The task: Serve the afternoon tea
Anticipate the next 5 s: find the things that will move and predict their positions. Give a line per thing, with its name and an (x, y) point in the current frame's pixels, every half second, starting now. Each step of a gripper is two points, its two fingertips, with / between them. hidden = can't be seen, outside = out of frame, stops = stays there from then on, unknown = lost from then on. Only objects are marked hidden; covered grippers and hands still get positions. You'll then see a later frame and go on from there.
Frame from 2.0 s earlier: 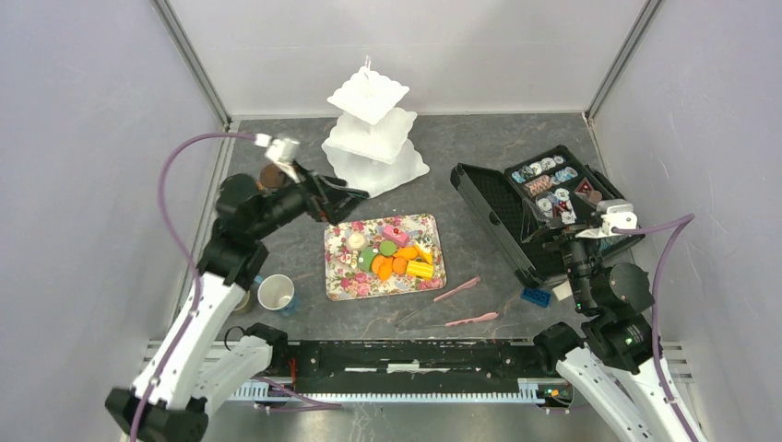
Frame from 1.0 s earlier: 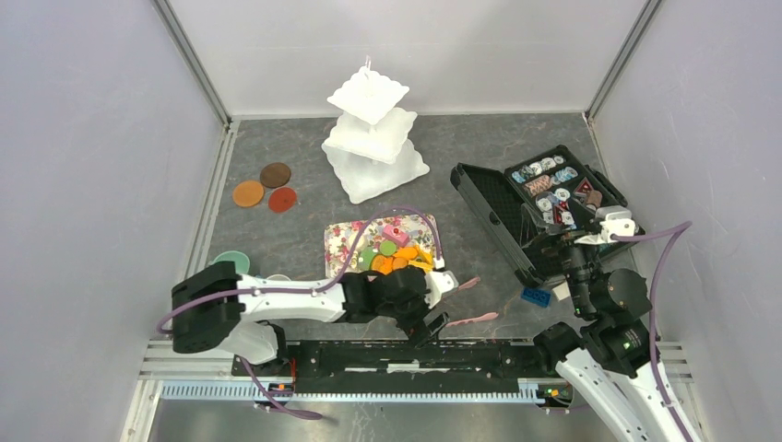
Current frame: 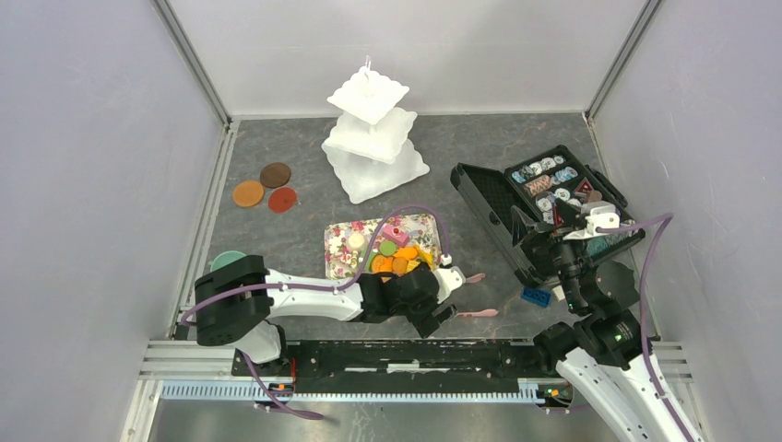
pink-tipped tongs: (451, 308) (451, 308) (451, 308) (451, 308) (453, 307) (458, 304) (462, 302) (455, 298) (458, 297) (462, 299) (464, 299)
robot's left gripper: (423, 295)/(440, 322) (428, 295)/(445, 325) (424, 293)/(442, 322) (422, 296)/(440, 325) (425, 298)/(440, 323) (437, 298)/(452, 322) (448, 299)/(459, 317) (439, 300)/(448, 314) (445, 296)/(455, 312) (445, 293)/(462, 316) (445, 296)/(462, 317)
robot's right gripper: (513, 205)/(555, 198) (512, 206)/(554, 199) (511, 210)/(552, 204) (518, 206)/(560, 206) (522, 207)/(563, 208) (520, 210)/(561, 210) (520, 210)/(561, 210) (521, 210)/(563, 210) (523, 210)/(564, 211) (520, 213)/(562, 214) (518, 216)/(559, 217)

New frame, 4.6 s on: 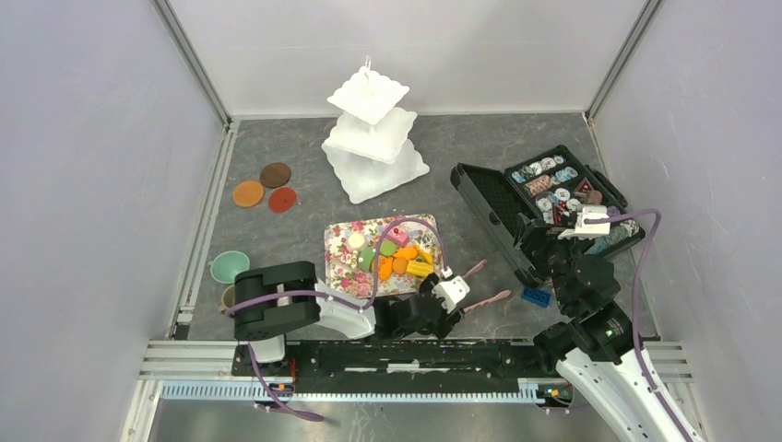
pink-tipped tongs: (463, 299) (464, 299) (453, 300) (450, 303) (407, 272) (379, 251) (375, 245) stops
robot's left gripper: (443, 296)/(459, 318) (449, 296)/(465, 315) (441, 298)/(453, 314) (437, 298)/(449, 314) (401, 269)/(415, 282) (360, 247)/(376, 256) (358, 241)/(373, 248) (356, 238)/(372, 247) (357, 239)/(374, 248) stops

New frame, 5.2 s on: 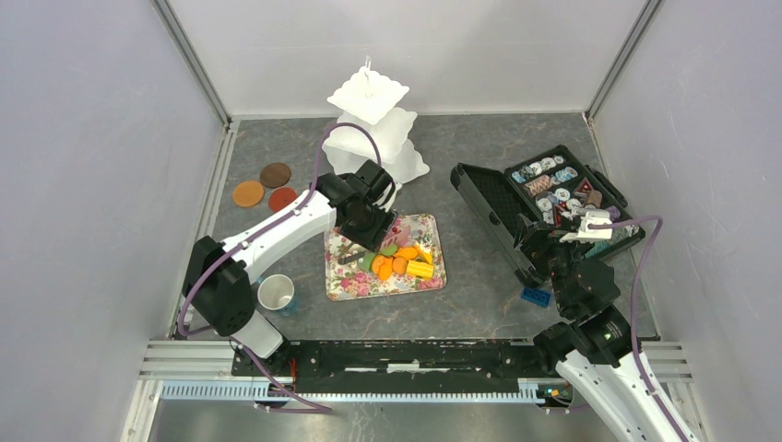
pink-tipped tongs: (374, 245) (374, 245) (373, 245) (374, 240) (386, 204) (406, 178) (405, 174) (400, 174) (394, 174) stops
pink cake slice: (393, 232) (392, 231) (392, 231) (392, 225) (403, 188) hidden hidden hidden hidden hidden hidden
robot's left gripper: (359, 241)/(376, 251) (357, 240)/(375, 251) (358, 243)/(375, 253) (359, 240)/(373, 248) (374, 196)/(389, 203) (398, 184)/(413, 191) (402, 186)/(416, 191) (390, 180)/(404, 183) (386, 176)/(399, 179) (381, 178)/(400, 181) (378, 183)/(397, 187)

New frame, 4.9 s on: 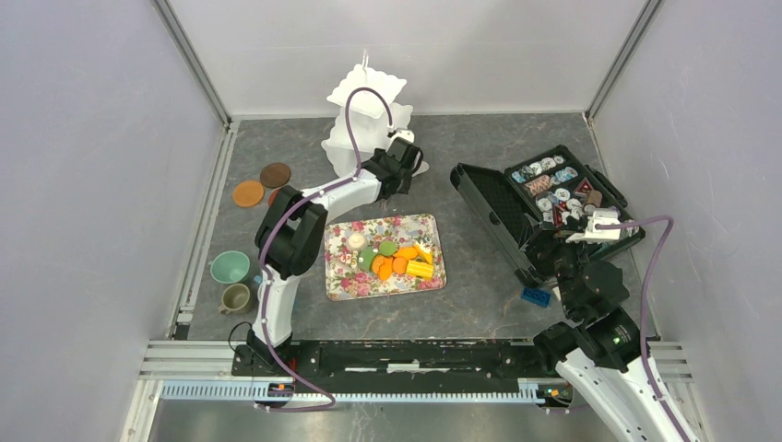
pink-tipped tongs: (392, 175) (389, 179) (385, 187) (380, 212) (374, 247) (391, 264) (398, 269) (399, 272) (399, 276) (402, 283) (401, 283)
robot's left gripper: (380, 179)/(399, 183) (376, 186)/(395, 190) (372, 194)/(390, 197) (370, 214)/(388, 218) (361, 249)/(379, 255) (382, 264)/(401, 271) (385, 279)/(406, 288) (381, 281)/(403, 290) (383, 281)/(406, 290) (389, 285)/(408, 294) (387, 288)/(406, 297)

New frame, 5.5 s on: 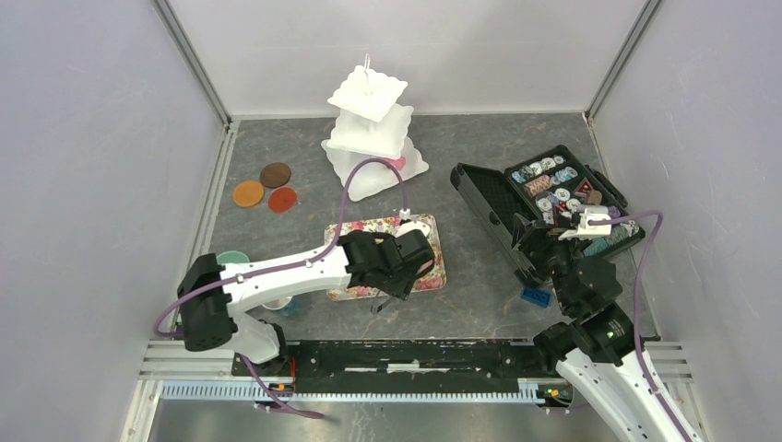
pink-tipped tongs: (401, 282) (387, 253) (337, 216) (318, 188) (322, 157) (331, 153) (340, 158) (336, 156) (327, 153) (316, 173) (334, 220)
yellow roll cake: hidden (400, 219) (346, 189) (322, 166) (324, 138) (334, 139) (345, 149) stops
robot's left gripper: (388, 281)/(404, 289) (380, 259)/(397, 265) (321, 219)/(337, 218) (305, 194)/(319, 189) (316, 164)/(328, 159) (325, 159)/(336, 152) (329, 165)/(343, 157) (325, 161)/(341, 152) (318, 162)/(334, 154) (306, 182)/(324, 174) (319, 231)/(337, 228)

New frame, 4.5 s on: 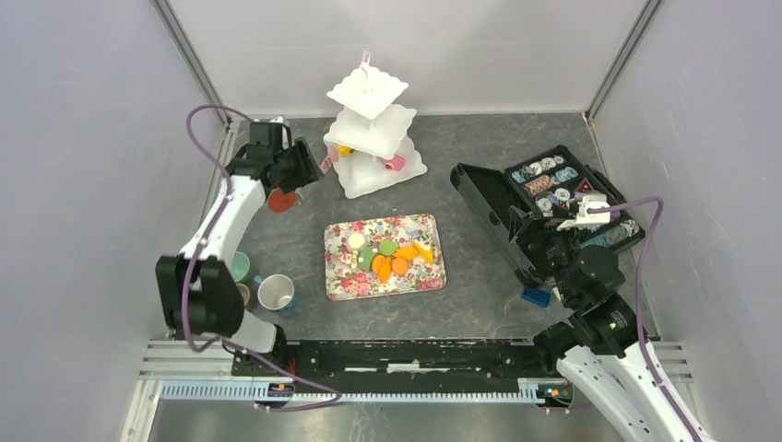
pink-tipped tongs: (315, 175) (335, 223) (348, 256) (348, 262) (350, 261) (353, 265) (352, 267) (349, 269) (353, 267) (371, 260) (399, 262)
robot's left gripper: (306, 184)/(323, 176) (321, 233)/(339, 231) (330, 267)/(348, 270) (330, 268)/(348, 273) (333, 267)/(349, 272) (338, 267)/(355, 273) (336, 267)/(353, 273) (335, 273)/(352, 279) (333, 277)/(351, 284) (354, 262)/(373, 270) (379, 268)/(398, 276)

